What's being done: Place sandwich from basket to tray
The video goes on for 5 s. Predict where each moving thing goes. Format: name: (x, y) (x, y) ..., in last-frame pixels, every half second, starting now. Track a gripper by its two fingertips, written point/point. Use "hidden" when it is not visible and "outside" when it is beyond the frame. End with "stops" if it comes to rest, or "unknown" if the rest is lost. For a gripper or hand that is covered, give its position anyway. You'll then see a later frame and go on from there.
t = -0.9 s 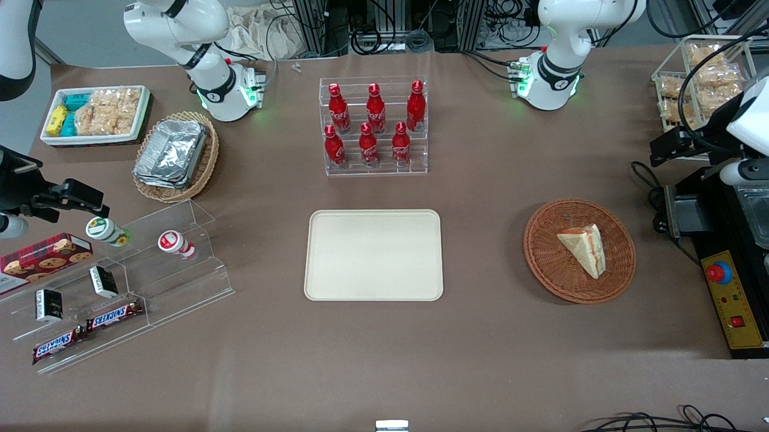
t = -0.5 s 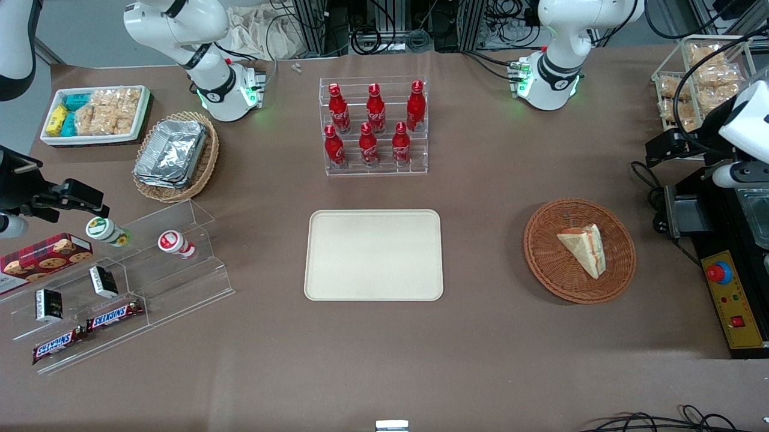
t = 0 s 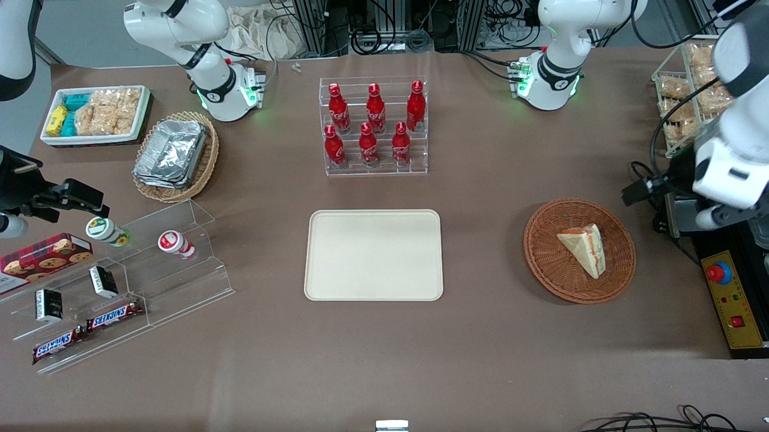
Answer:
triangular sandwich: (584, 248) (584, 248) (584, 248) (584, 248) (584, 248) (584, 248) (583, 246) (577, 230) (571, 215) (519, 226) (466, 237)
gripper: (630, 209)/(672, 195) (594, 246)/(623, 223) (578, 255)/(603, 232) (578, 246)/(604, 224) (580, 244)/(606, 222) (585, 245)/(601, 230) (585, 246)/(591, 240) (610, 228)/(615, 225) (577, 205)/(584, 203) (504, 207)/(511, 206) (446, 222)/(452, 222)

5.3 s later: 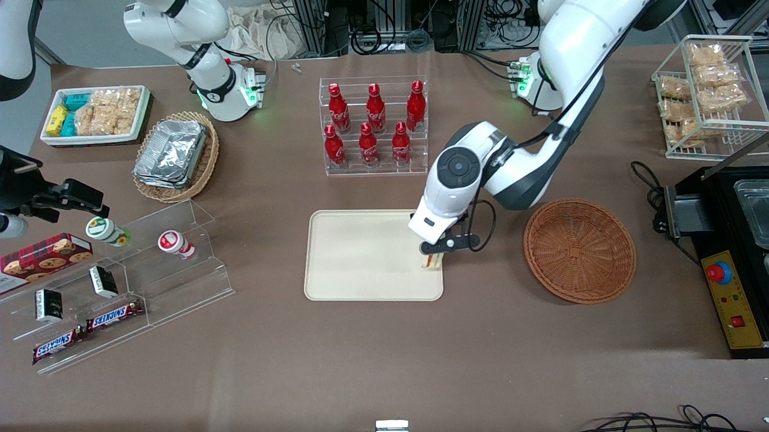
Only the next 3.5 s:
gripper: (433, 231)/(439, 230) (431, 237)/(436, 236) (426, 242)/(443, 240) (414, 245)/(446, 239) (468, 233)/(508, 225) (517, 221)/(561, 214) (598, 193)/(646, 188) (639, 161)/(688, 155)

